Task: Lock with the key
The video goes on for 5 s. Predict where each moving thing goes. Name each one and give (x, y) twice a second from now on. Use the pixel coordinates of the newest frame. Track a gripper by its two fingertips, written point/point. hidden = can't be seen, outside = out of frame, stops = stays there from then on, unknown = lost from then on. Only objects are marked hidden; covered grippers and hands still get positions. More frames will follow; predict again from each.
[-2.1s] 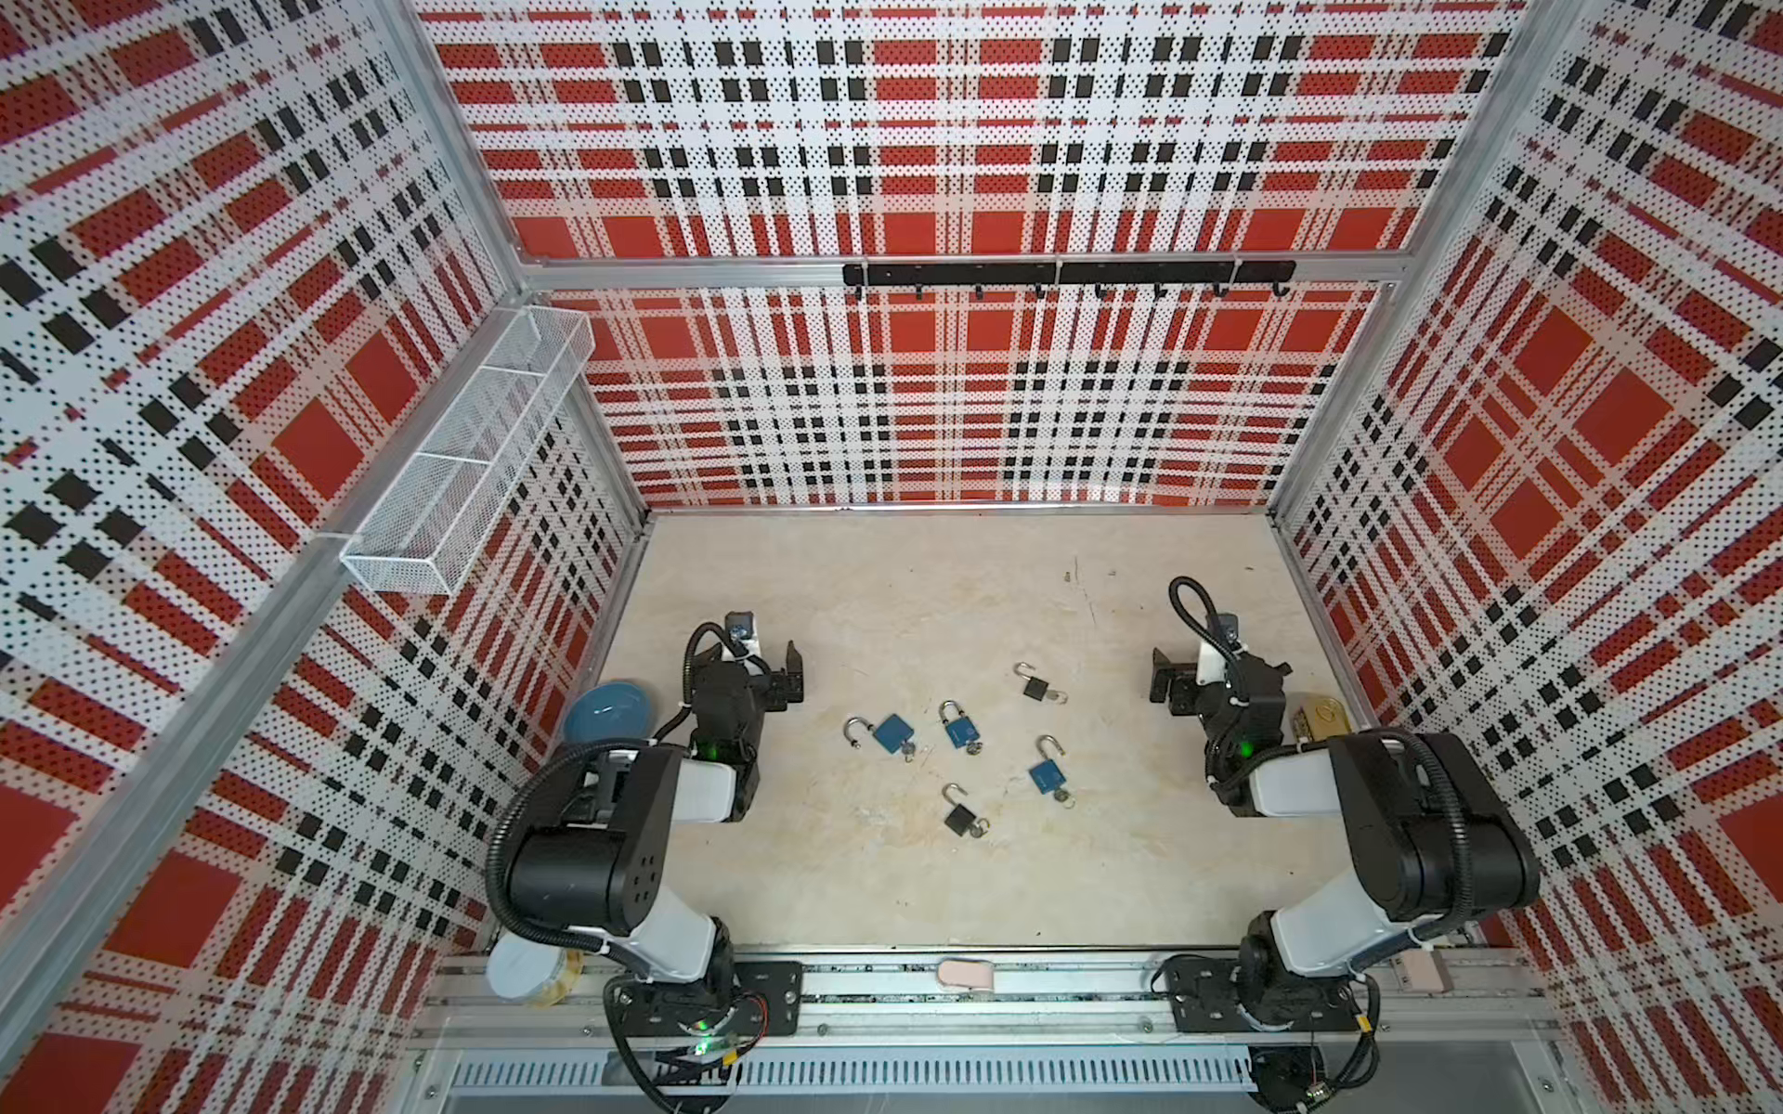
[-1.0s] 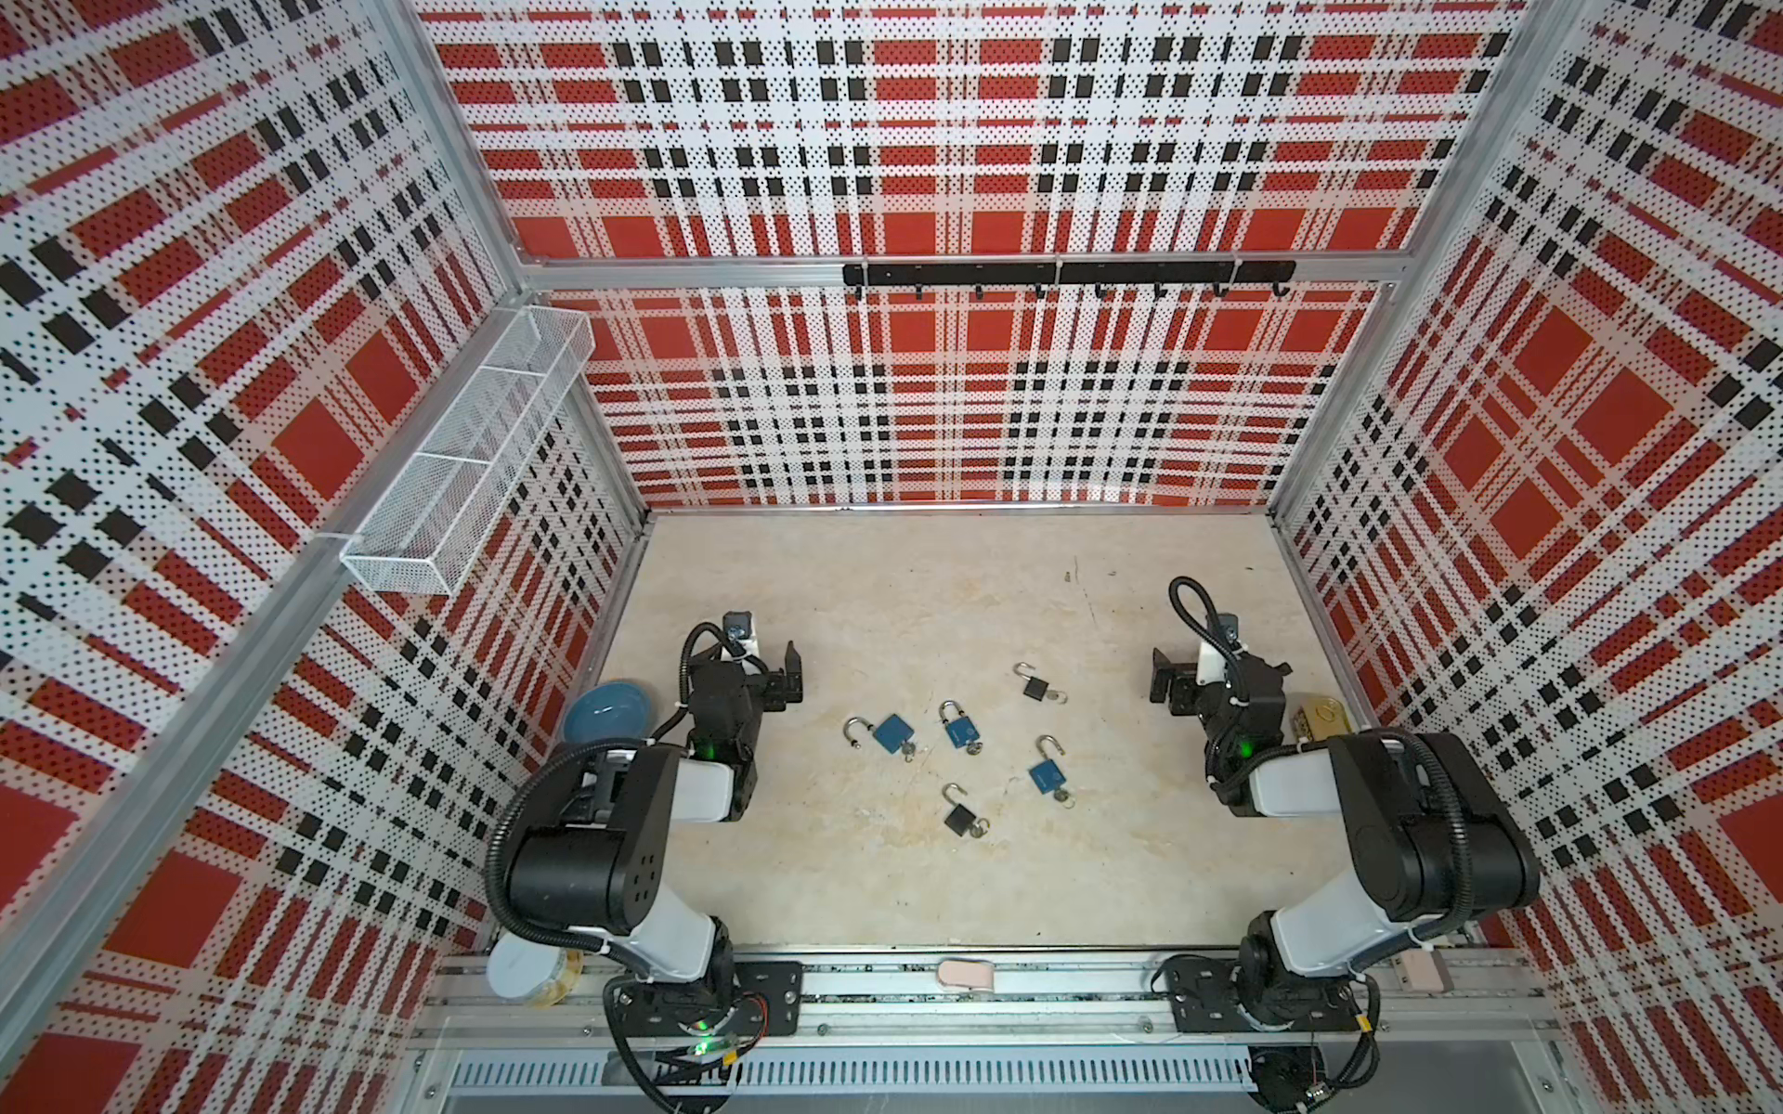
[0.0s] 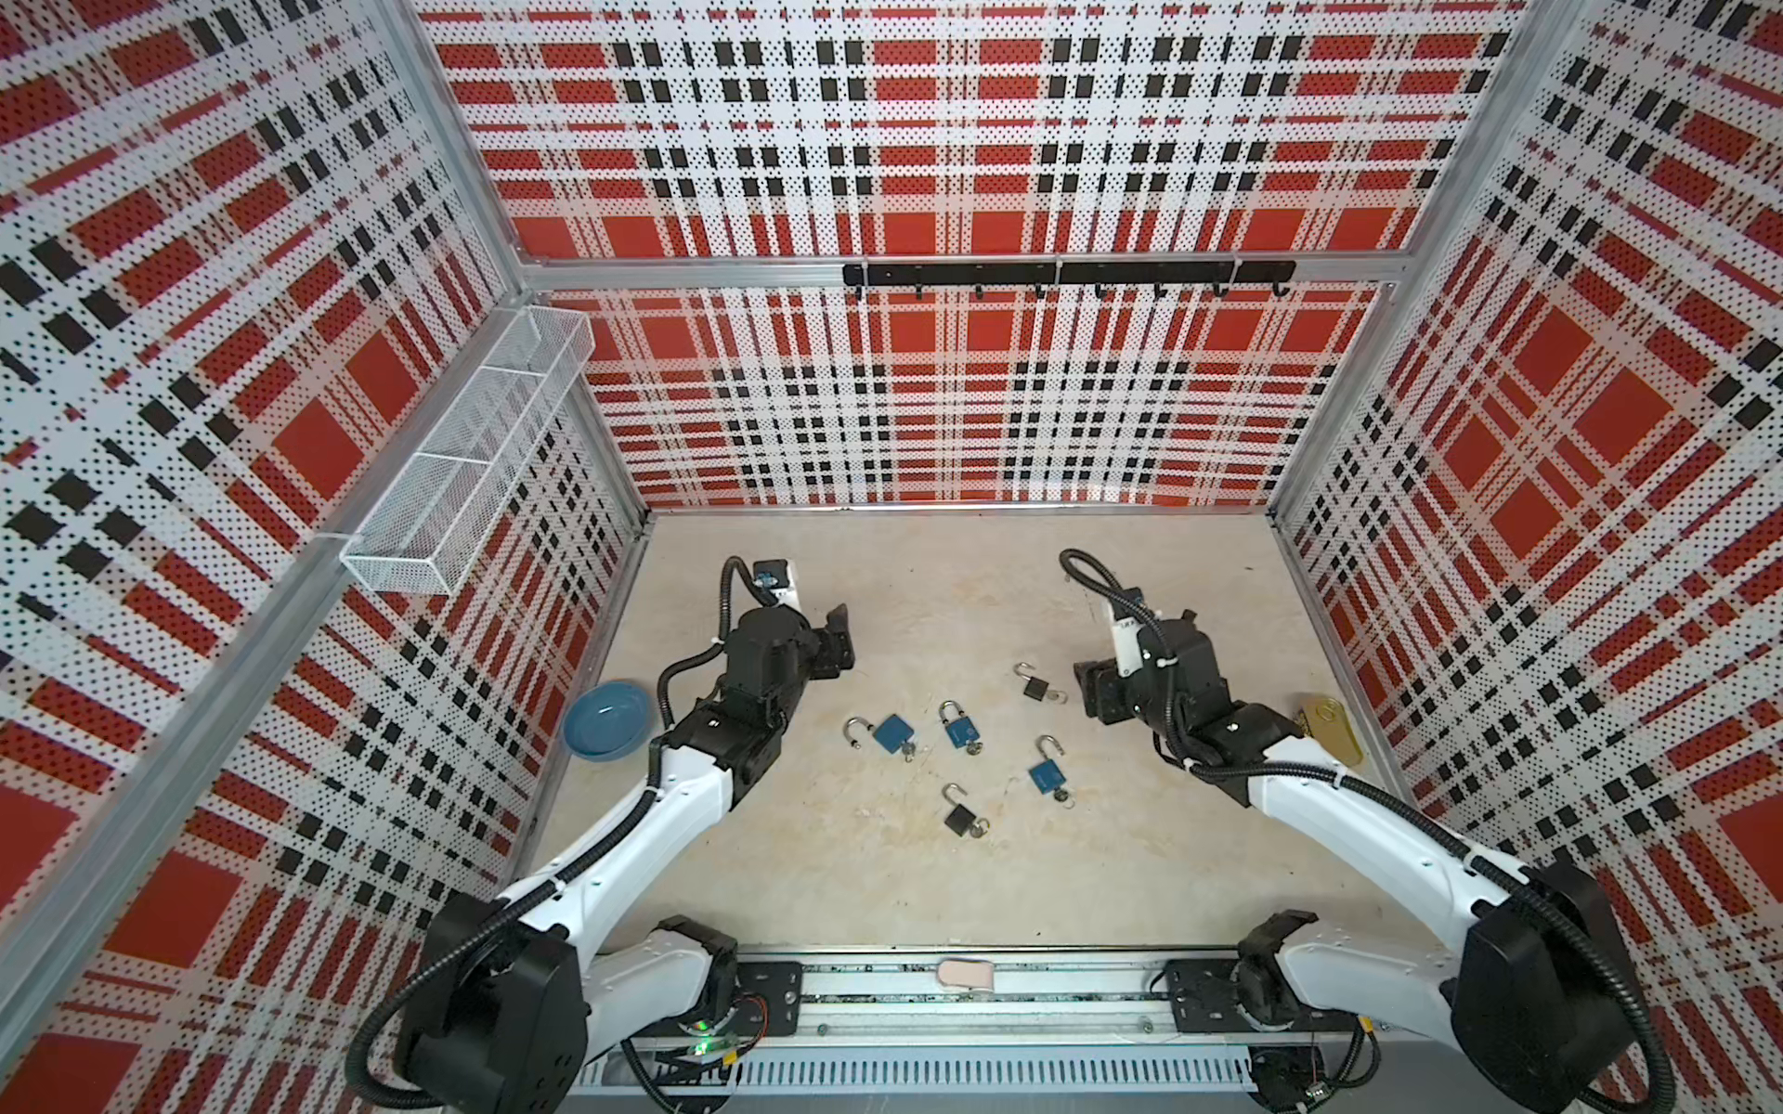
robot's left gripper: (780, 612)/(837, 607) (778, 645)/(841, 638) (746, 669)/(806, 652) (748, 674)/(807, 657) (748, 675)/(806, 657) (746, 675)/(804, 657) (751, 678)/(808, 661) (783, 683)/(831, 674) (855, 700)/(897, 699) (925, 690)/(963, 694) (975, 683)/(1005, 689)
robot's right gripper: (1084, 659)/(1130, 648) (1042, 758)/(1082, 740) (1033, 787)/(1063, 771) (1030, 778)/(1056, 764) (1032, 781)/(1056, 766) (1032, 784)/(1058, 769) (1036, 784)/(1056, 773) (1030, 770)/(1049, 758) (1022, 757)/(1041, 743) stops

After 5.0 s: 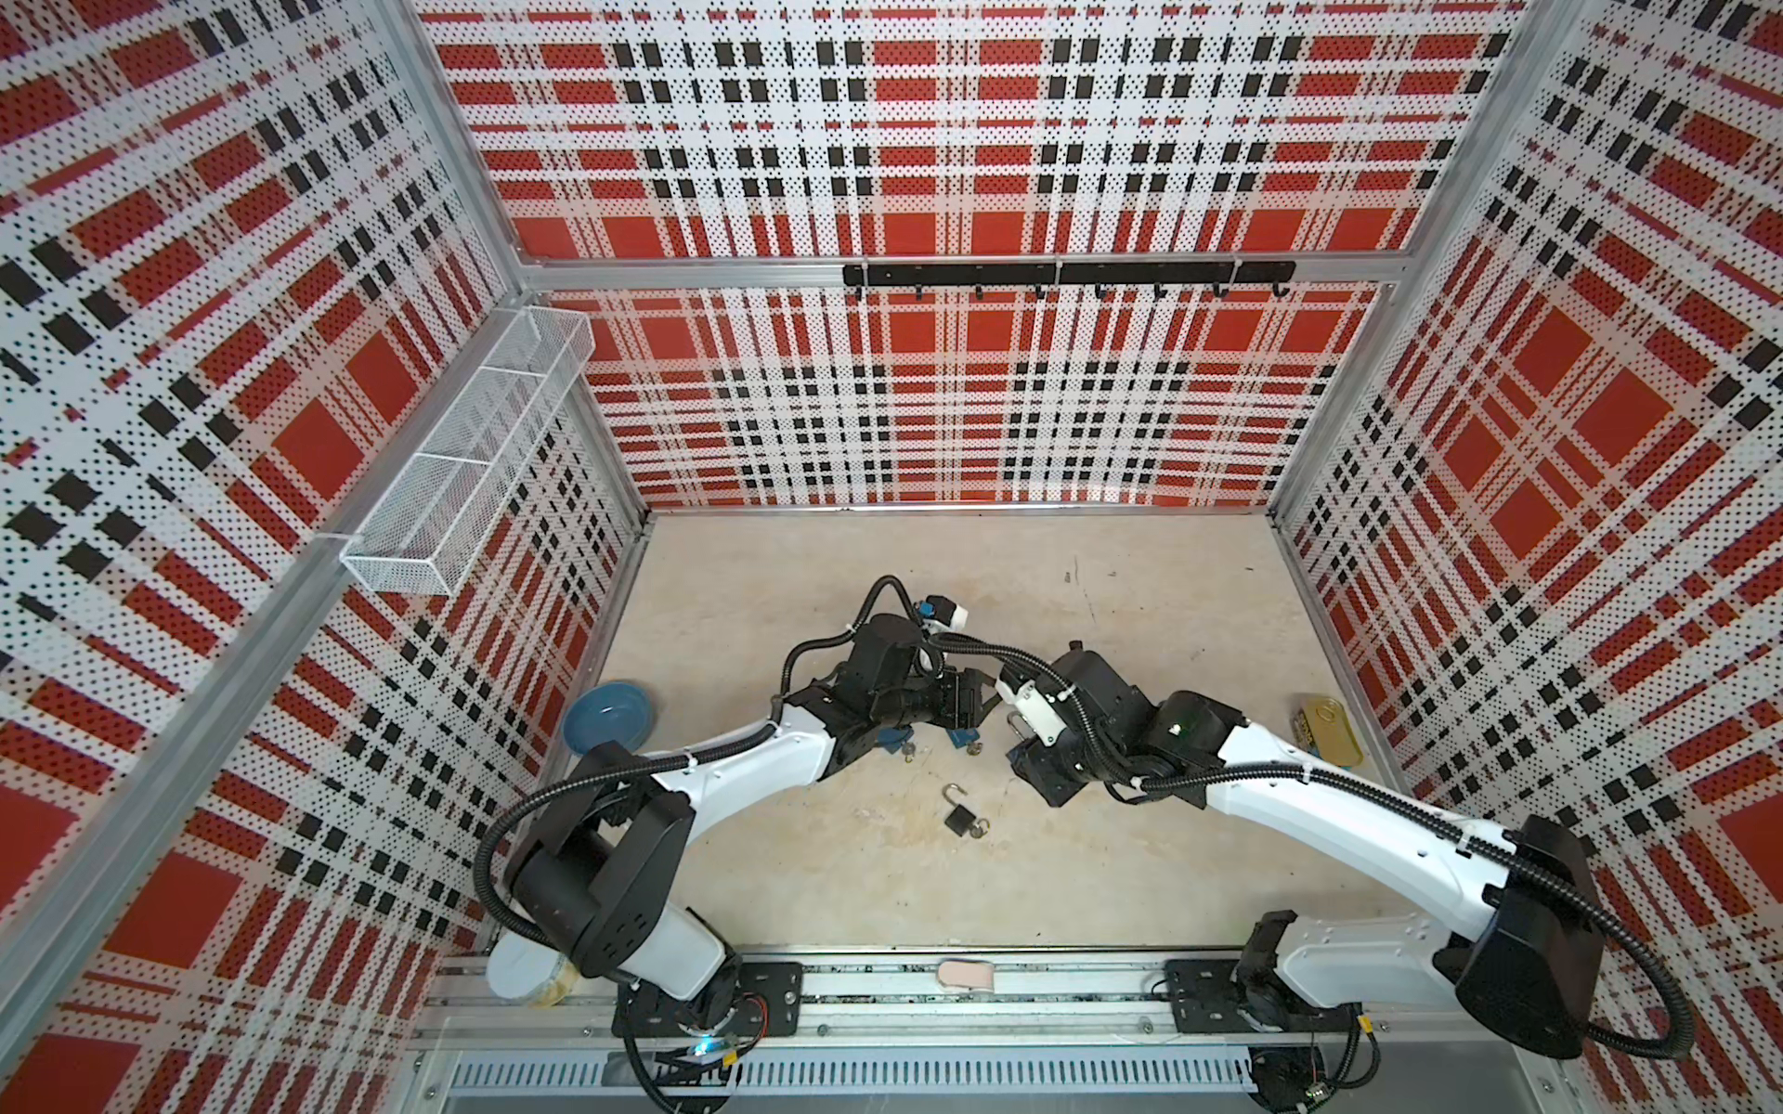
blue padlock: hidden hidden hidden hidden hidden hidden hidden (1016, 676) (1015, 654) stops
robot's left gripper: (975, 683)/(1005, 689) (974, 683)/(999, 687) (991, 717)/(1012, 719) (1007, 726)/(1025, 726) (1017, 725)/(1029, 725) (1029, 722)/(1030, 722) (1024, 714)/(1025, 713) (1004, 641)/(1006, 640) (1001, 625)/(1002, 623) stops
robot's right gripper: (1016, 766)/(1035, 751) (1017, 768)/(1035, 752) (1020, 769)/(1038, 752) (1019, 769)/(1037, 752) (1017, 767)/(1035, 750) (1020, 768)/(1038, 751) (1000, 768)/(1041, 732) (1042, 708)/(1077, 683) (1041, 664)/(1058, 646) (1018, 656)/(1029, 641) (1017, 656)/(1024, 645)

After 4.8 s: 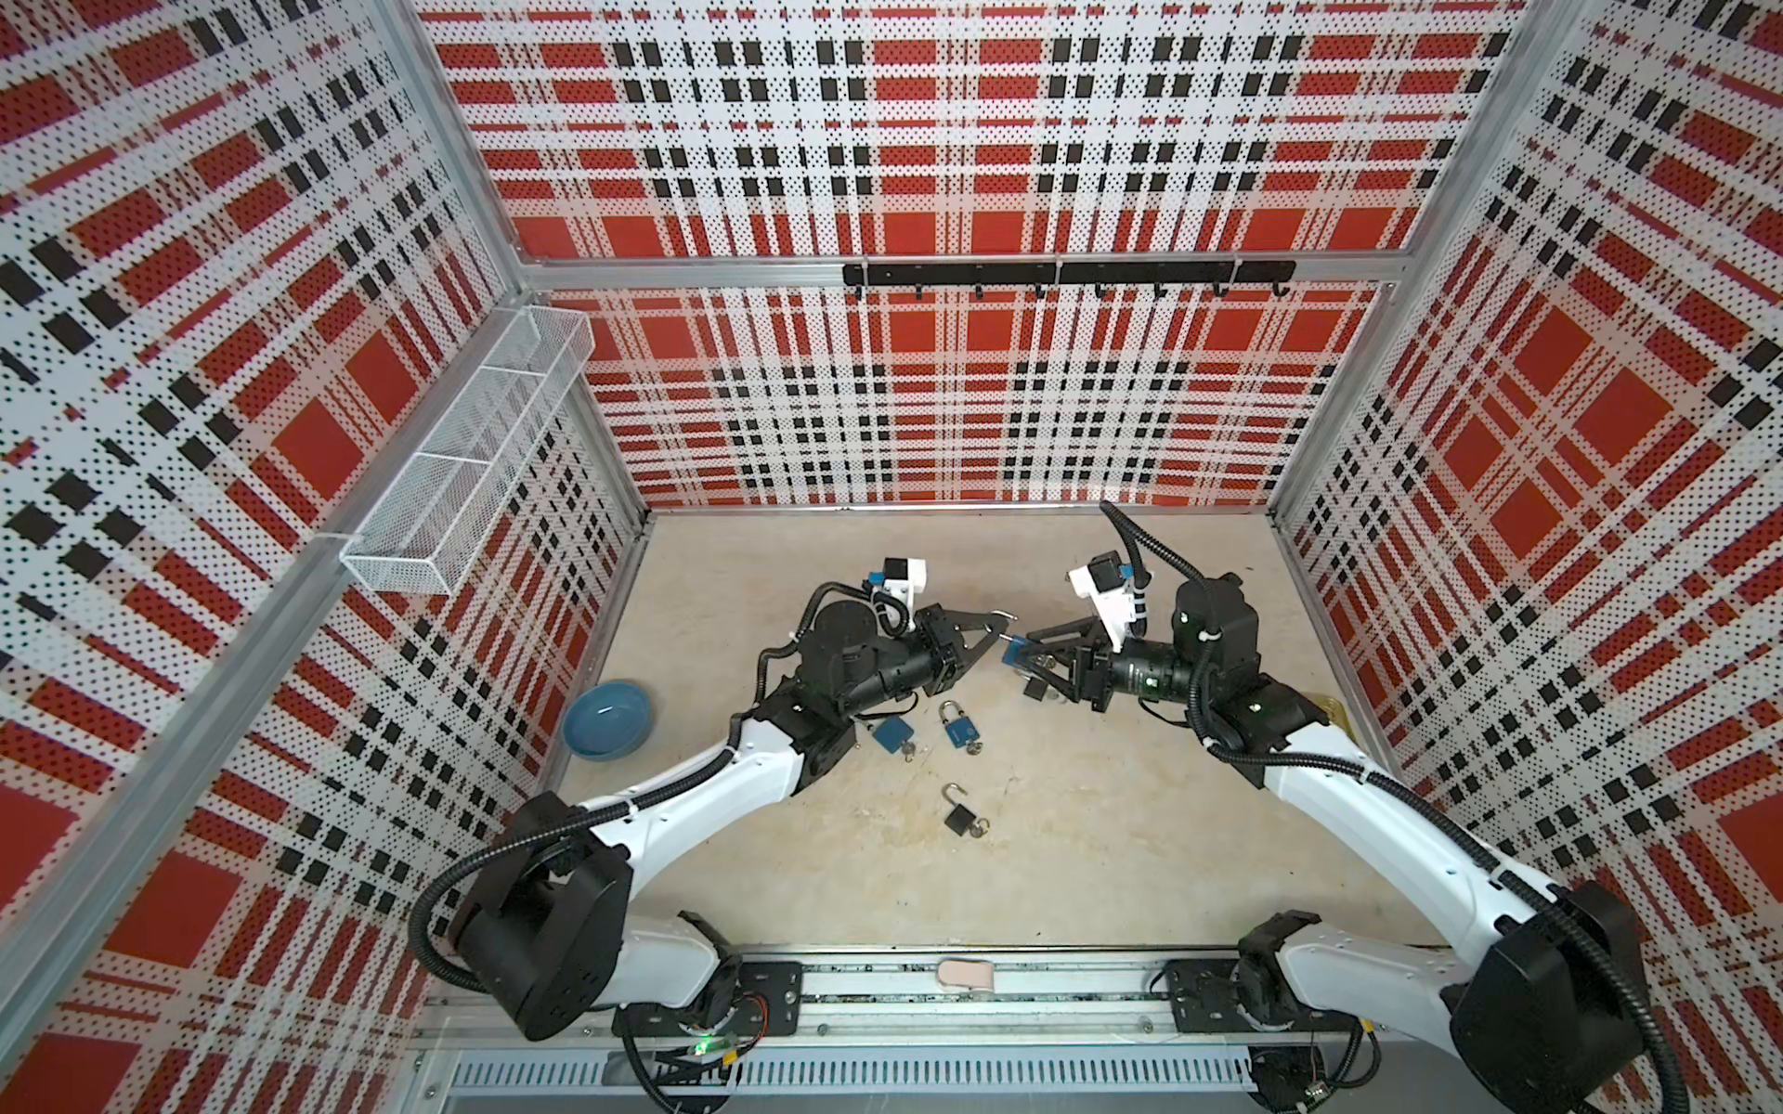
robot's left gripper: (1003, 624)/(1004, 622) (1005, 618)/(1006, 616) (1003, 615)/(1004, 614) (1000, 616)/(1001, 614) (1001, 615)/(1002, 613) (970, 609)/(979, 581) (957, 613)/(978, 609) (1003, 631)/(1019, 634) (1013, 633)/(1023, 636) (1004, 648)/(1011, 650) (993, 648)/(998, 649)
robot's right gripper: (1016, 656)/(1025, 644) (1014, 659)/(1021, 649) (1014, 659)/(1021, 649) (1014, 659)/(1021, 648) (1015, 655)/(1018, 650) (1019, 659)/(1022, 655) (1028, 683)/(1030, 679) stops

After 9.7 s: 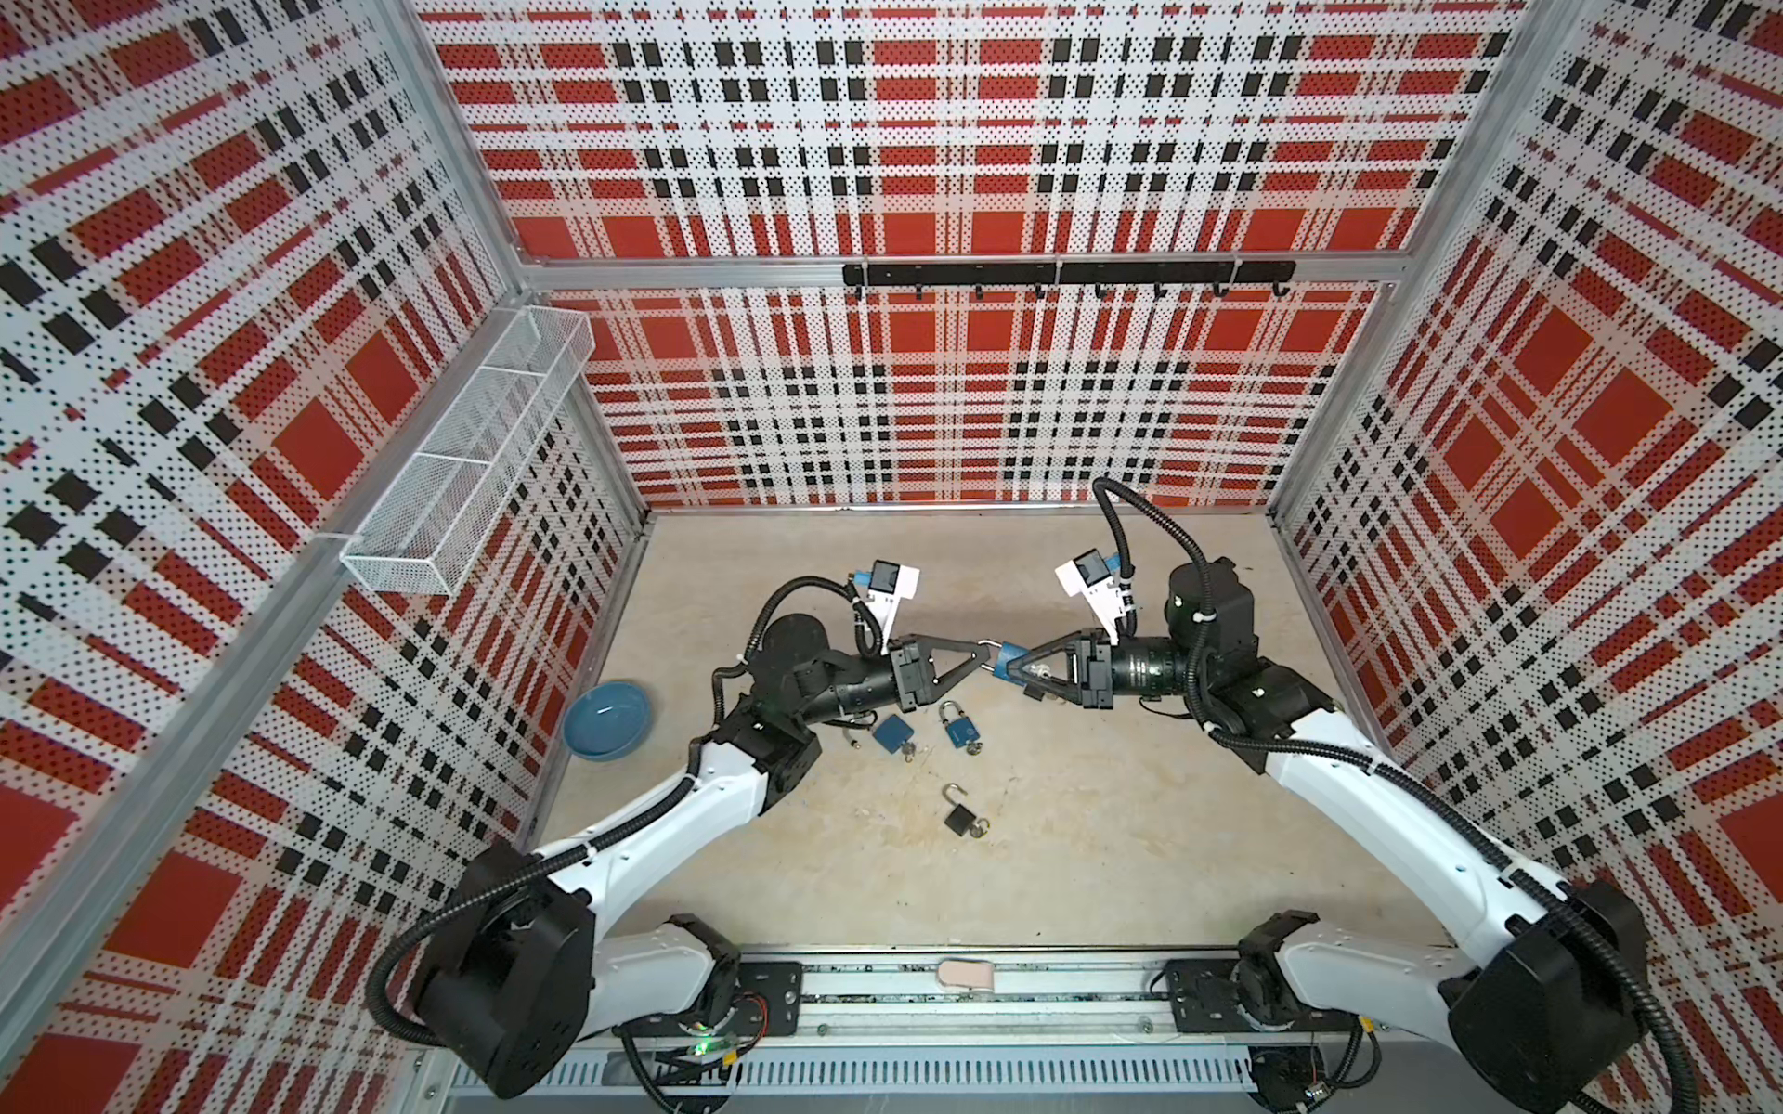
blue padlock: (1003, 660) (998, 666) (995, 673) (994, 683) (992, 687) (994, 683) (994, 682) (992, 679) (990, 675) (975, 659) (991, 700)
small metal key: (1036, 671) (1029, 679) (1022, 688) (1022, 702) (1020, 704) (1022, 699) (1022, 698) (1019, 695) (1017, 693) (1017, 702) (1040, 722)
robot's left gripper: (986, 651)/(987, 651) (981, 658)/(982, 658) (970, 656)/(971, 656) (970, 670)/(971, 670) (971, 673)/(971, 674) (973, 664)/(974, 665) (972, 662)/(973, 663) (970, 661)/(971, 661) (968, 657)/(969, 657) (951, 641)/(952, 642) (959, 668)/(961, 669)
robot's right gripper: (1008, 670)/(1009, 668) (1003, 679)/(1008, 670) (1017, 704)/(1021, 693) (1021, 710)/(1023, 705) (1016, 703)/(1019, 699) (1016, 701)/(1018, 697) (1016, 700)/(1017, 697) (1015, 699)/(1016, 697) (1015, 697)/(1016, 695) (1019, 703)/(1020, 701) (1033, 721)/(1036, 718)

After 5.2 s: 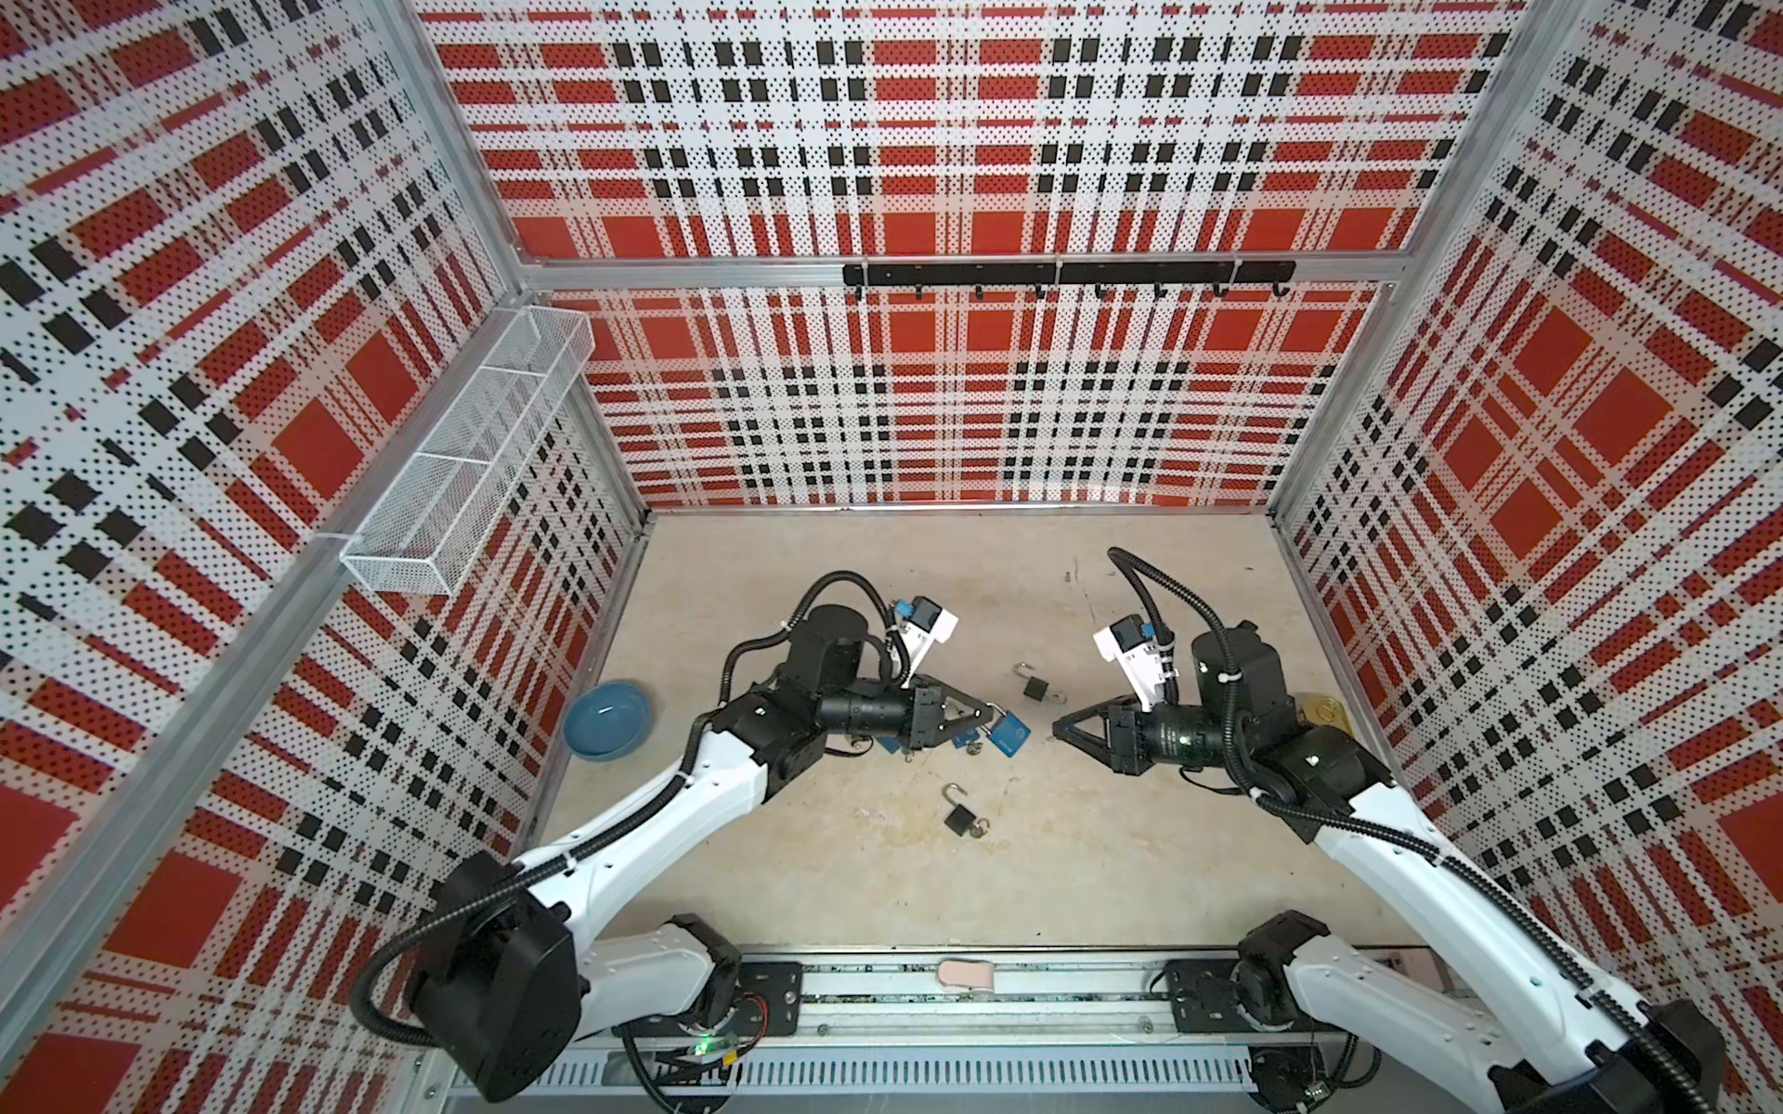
blue padlock: (1003, 730) (1053, 819) (1075, 822) stops
small metal key: (1053, 730) (1114, 766) hidden hidden hidden hidden hidden hidden hidden (1103, 830) (1103, 830)
robot's left gripper: (986, 709)/(987, 710) (1042, 797)/(1043, 798) (1069, 802)/(1071, 803) (1081, 796)/(1083, 797) (1062, 796)/(1085, 804) (1025, 748)/(1050, 753) (988, 718)/(1013, 721) (984, 722)/(1009, 724) (985, 721)/(1009, 724) (985, 721)/(1009, 723) (961, 714)/(986, 717)
robot's right gripper: (1053, 726)/(1058, 724) (1115, 762)/(1123, 762) (1138, 753)/(1147, 752) (1138, 755)/(1147, 755) (1131, 761)/(1141, 761) (1103, 779)/(1111, 779) (1085, 780)/(1093, 781) (1098, 807)/(1107, 808) (1099, 806)/(1108, 807) (1092, 801)/(1109, 802) (1085, 766)/(1103, 766)

